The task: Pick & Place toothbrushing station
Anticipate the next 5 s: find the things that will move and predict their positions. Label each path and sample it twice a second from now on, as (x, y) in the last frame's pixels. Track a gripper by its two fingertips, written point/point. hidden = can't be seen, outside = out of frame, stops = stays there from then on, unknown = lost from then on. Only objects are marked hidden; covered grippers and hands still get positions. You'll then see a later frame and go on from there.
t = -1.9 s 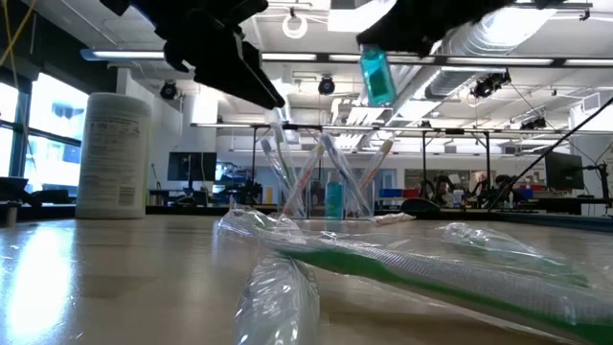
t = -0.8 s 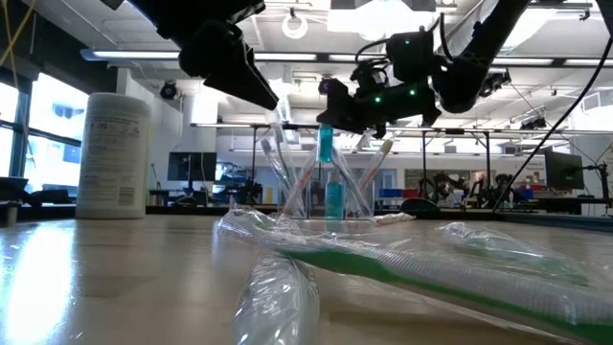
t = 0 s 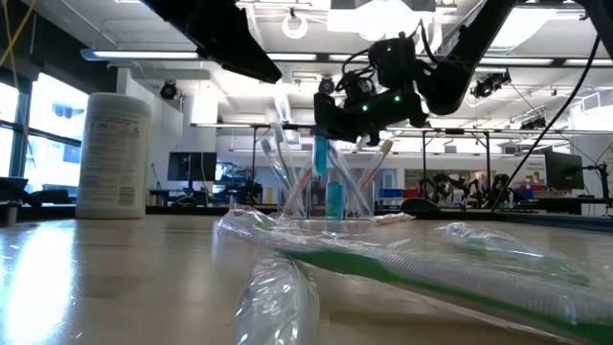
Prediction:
small blue mouthwash bottle: (321, 152) (318, 166) (316, 177) (317, 187) (318, 196) stops
robot's left gripper: (277, 80)/(281, 77) (273, 80)/(276, 76) (272, 81)/(276, 76) (272, 81)/(276, 76) (264, 82)/(266, 78) (239, 61)/(231, 43) (232, 67)/(223, 46) (229, 70)/(219, 48) (236, 60)/(234, 29) stops
robot's right gripper: (313, 128)/(319, 131) (306, 148)/(312, 150) (310, 152)/(319, 154) (306, 149)/(317, 151) (303, 111)/(313, 113) (347, 65)/(352, 69) (449, 120)/(454, 130) (511, 90)/(481, 109) (447, 138)/(418, 134) (451, 138)/(424, 137) (468, 230)/(449, 225)

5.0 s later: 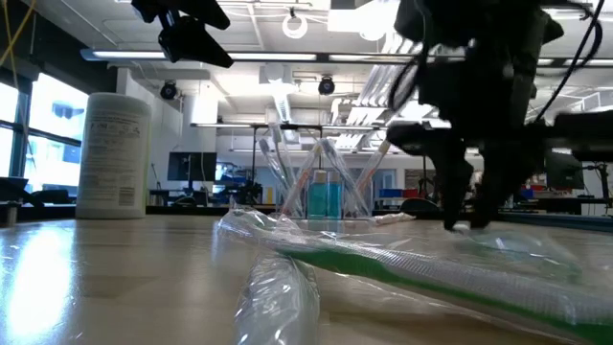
wrapped green toothbrush: (512, 251) (500, 249) (466, 244) (414, 220) (362, 134) (324, 72) (320, 77) (320, 91) (320, 105) stops
robot's left gripper: (232, 63)/(230, 27) (231, 64)/(229, 29) (231, 64)/(229, 29) (234, 61)/(229, 29) (265, 65)/(249, 27) (298, 98)/(295, 61) (304, 107)/(307, 76) (301, 107)/(303, 93) (301, 99)/(302, 97) (302, 102)/(303, 91) (309, 100)/(315, 79)
robot's right gripper: (468, 230)/(449, 225) (497, 258)/(476, 254) (505, 262)/(503, 262) (458, 219)/(457, 218) (401, 130)/(401, 130) (367, 64)/(367, 63) (363, 68)/(363, 67) (356, 65)/(356, 65) (350, 61)/(350, 60) stops

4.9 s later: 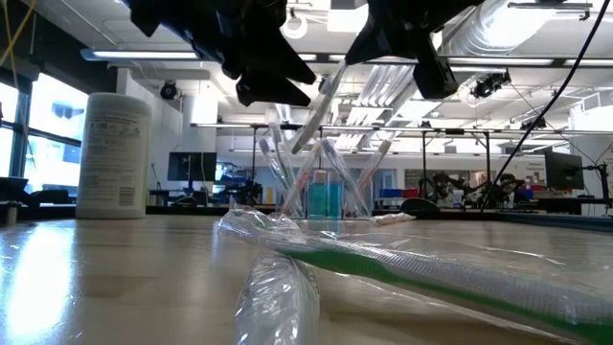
wrapped green toothbrush: (320, 105) (319, 106) (318, 106) (318, 107) (316, 109) (315, 111) (304, 87) (293, 63) (284, 32) (282, 6) (286, 4)
robot's left gripper: (307, 102)/(312, 82) (311, 97)/(319, 78) (318, 98)/(328, 79) (330, 106)/(340, 91) (333, 110)/(341, 99) (338, 104)/(338, 103) (338, 99)/(338, 98) (328, 95)/(329, 95) (309, 6)/(309, 4) outside outside
robot's right gripper: (350, 61)/(350, 61) (349, 62)/(349, 62) (349, 62)/(349, 61) (347, 60)/(347, 59) (346, 60)/(346, 60) (345, 59)/(345, 59) (347, 41)/(347, 41) (347, 19)/(347, 11) outside outside outside

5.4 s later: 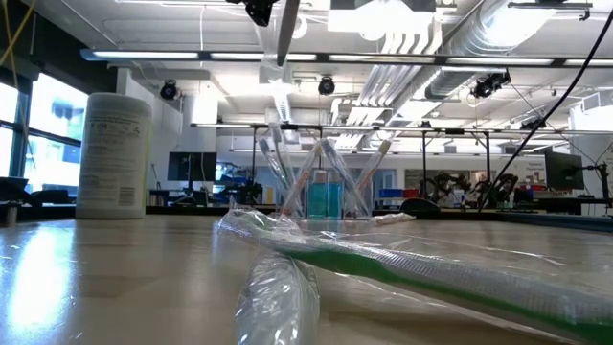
wrapped green toothbrush: (291, 8) (297, 14) (397, 48) (399, 91) (386, 109) (376, 138) (365, 168) stops
robot's left gripper: outside outside (305, 44)/(309, 31) (298, 56)/(303, 46) (294, 62)/(299, 52) (279, 55)/(283, 42) (273, 47)/(276, 31) (264, 42)/(267, 23) (207, 49)/(195, 26) (113, 16)/outside (13, 47)/(26, 27)
robot's right gripper: outside outside (384, 20)/(385, 20) (401, 81)/(401, 82) (381, 101)/(382, 101) (359, 145)/(359, 145) (357, 161)/(363, 162) (352, 139)/(366, 143) (372, 86)/(384, 94) (374, 55)/(378, 69) (371, 39)/(374, 55)

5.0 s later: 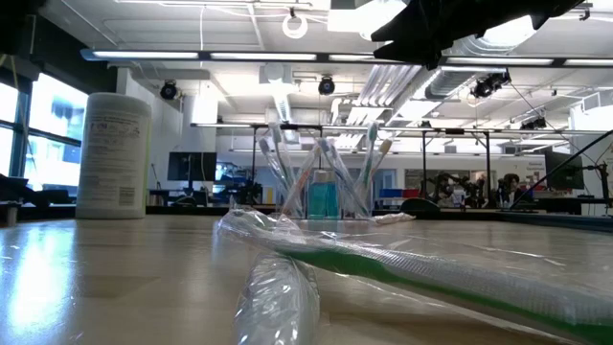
small blue mouthwash bottle: hidden hidden hidden hidden hidden hidden hidden hidden hidden (131, 62) (239, 46)
robot's left gripper: (20, 48)/(31, 26) outside/(22, 40) outside outside outside outside outside outside outside outside (243, 37)/(243, 29)
robot's right gripper: (371, 39)/(374, 55) (367, 54)/(369, 67) (361, 70)/(363, 82) (362, 67)/(362, 79) (361, 61)/(360, 74) (361, 60)/(360, 73) (363, 55)/(360, 69) (362, 55)/(360, 69) (363, 55)/(361, 69) (376, 44)/(365, 64) (362, 42)/(337, 66)

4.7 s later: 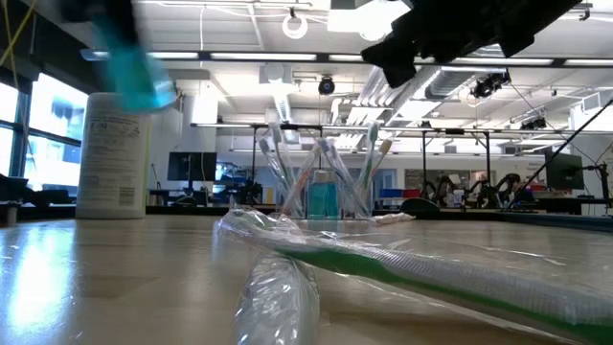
small blue mouthwash bottle: (131, 62) (271, 64) (309, 76) (319, 71) (321, 73) (325, 57) (336, 22) (343, 5) (335, 3) (329, 3) (330, 3)
robot's left gripper: (134, 59)/(137, 47) (284, 60)/(283, 56) (313, 71)/(311, 68) (325, 62)/(323, 60) (325, 63)/(324, 57) (305, 78)/(309, 70) (299, 32)/(294, 18) (280, 60)/(276, 57) (301, 23)/(284, 3) (313, 51)/(305, 32) (322, 24)/outside
robot's right gripper: (391, 31)/(365, 57) (333, 69)/(319, 86) (327, 92)/(318, 102) (328, 91)/(319, 99) (324, 95)/(321, 97) (327, 91)/(325, 91) (337, 64)/(336, 62) (342, 20)/(341, 20) (332, 5)/(331, 7) (326, 17)/(325, 19) (326, 15)/(325, 18)

